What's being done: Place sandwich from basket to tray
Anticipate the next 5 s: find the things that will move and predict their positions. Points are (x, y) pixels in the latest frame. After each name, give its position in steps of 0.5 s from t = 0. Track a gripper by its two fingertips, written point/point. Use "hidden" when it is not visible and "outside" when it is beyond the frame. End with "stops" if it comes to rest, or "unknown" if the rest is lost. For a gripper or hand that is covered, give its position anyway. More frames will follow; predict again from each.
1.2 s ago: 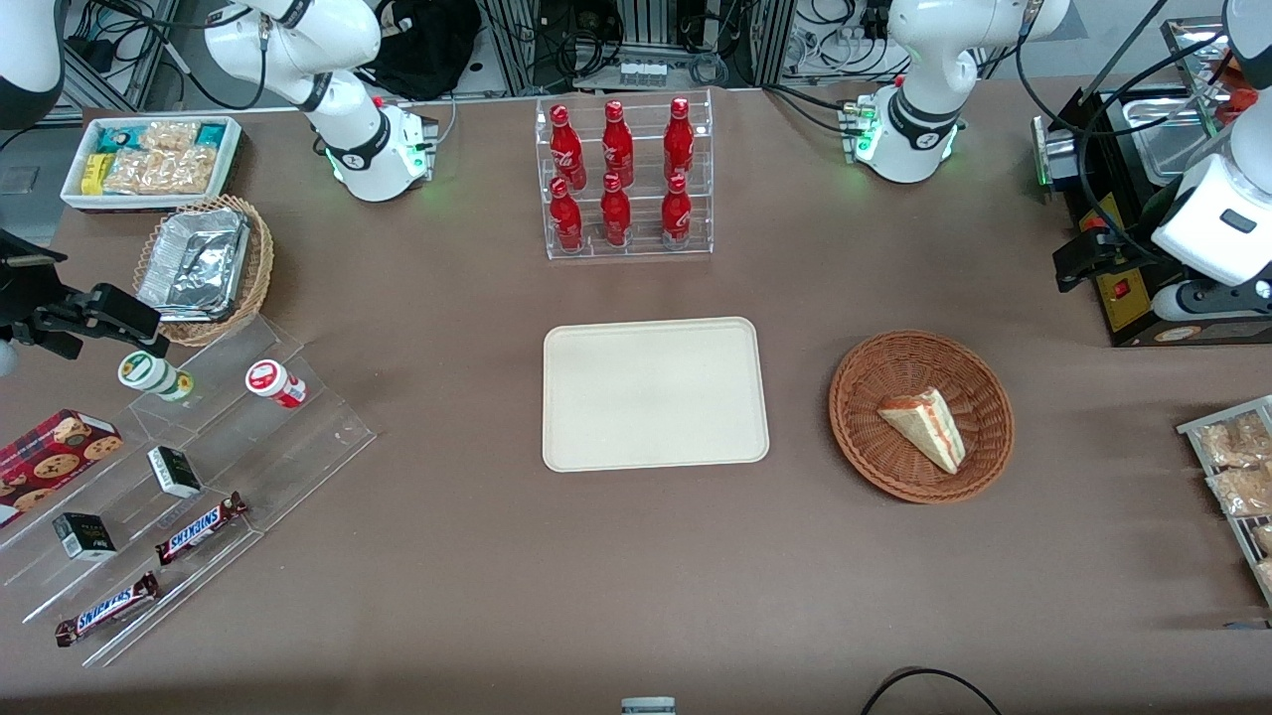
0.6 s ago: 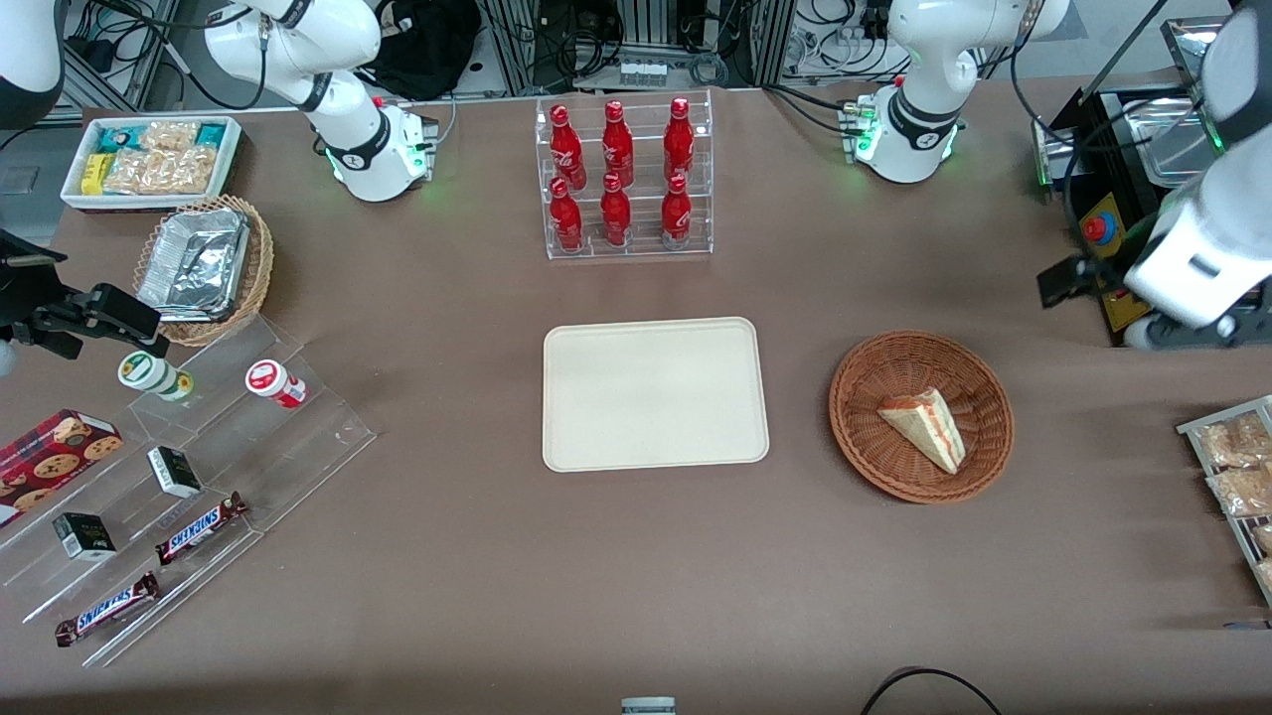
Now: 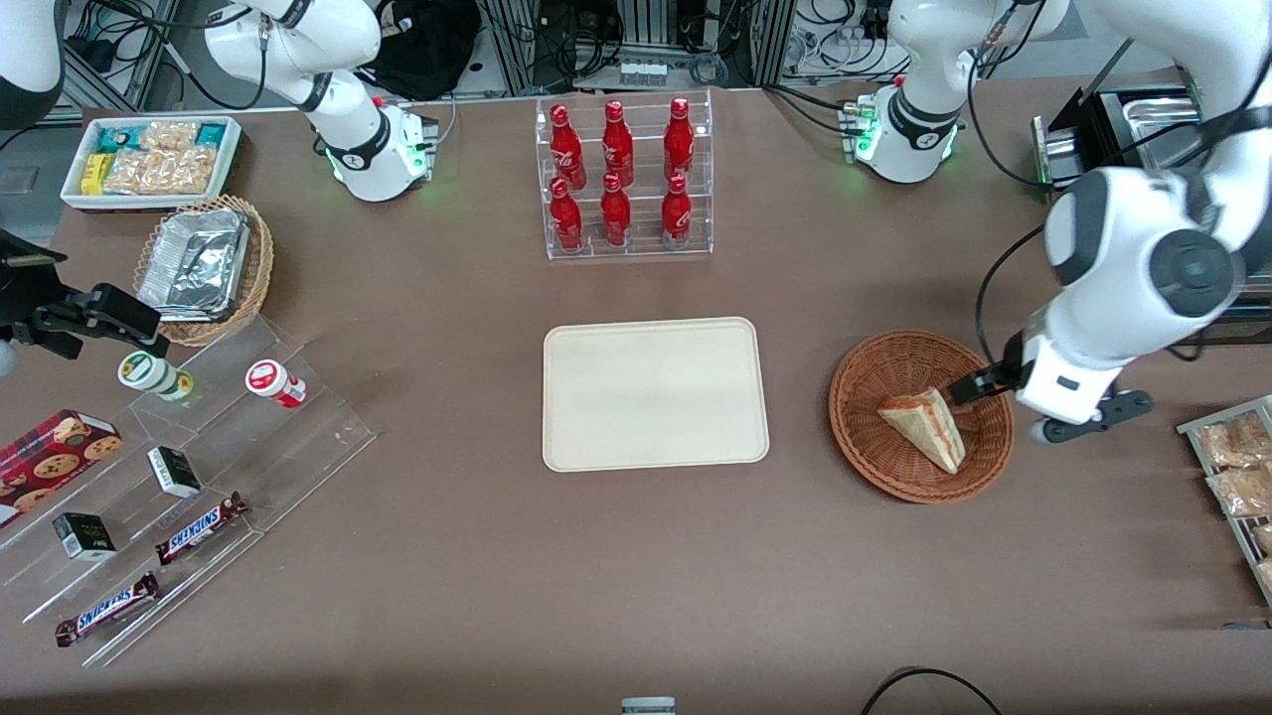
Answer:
triangular sandwich: (924, 427) (924, 427) (925, 428) (928, 435) (942, 413) (831, 405) (729, 407) (679, 403) (661, 404) (658, 396) (658, 391)
gripper: (959, 398)/(1017, 377) (922, 411)/(961, 377) (904, 418)/(938, 384) (914, 421)/(925, 408) (928, 397)/(941, 386) (811, 362)/(821, 358) (714, 360)/(723, 358) (671, 363)/(679, 362) (655, 368)/(664, 367) (641, 362)/(680, 358) (666, 348)/(724, 337)

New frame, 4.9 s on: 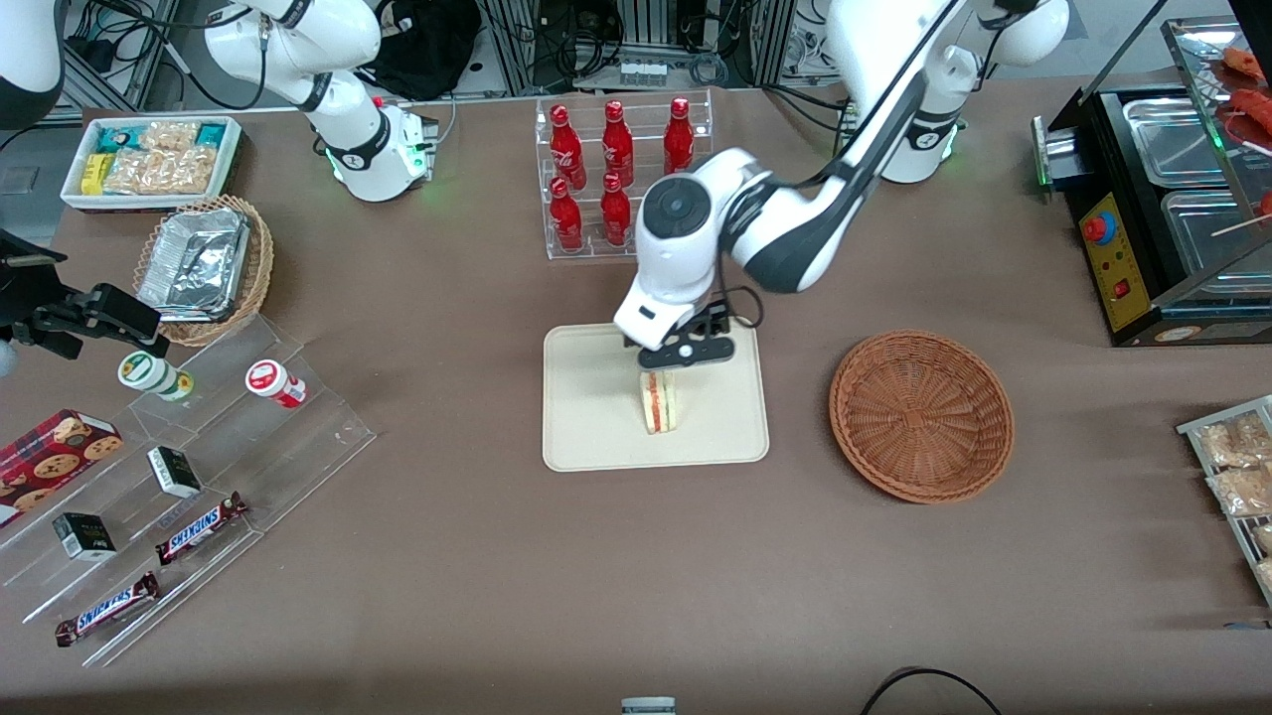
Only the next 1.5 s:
gripper: (648, 350)/(704, 342) (762, 350)/(825, 326) (888, 309)/(958, 284) (980, 281)/(1058, 268)

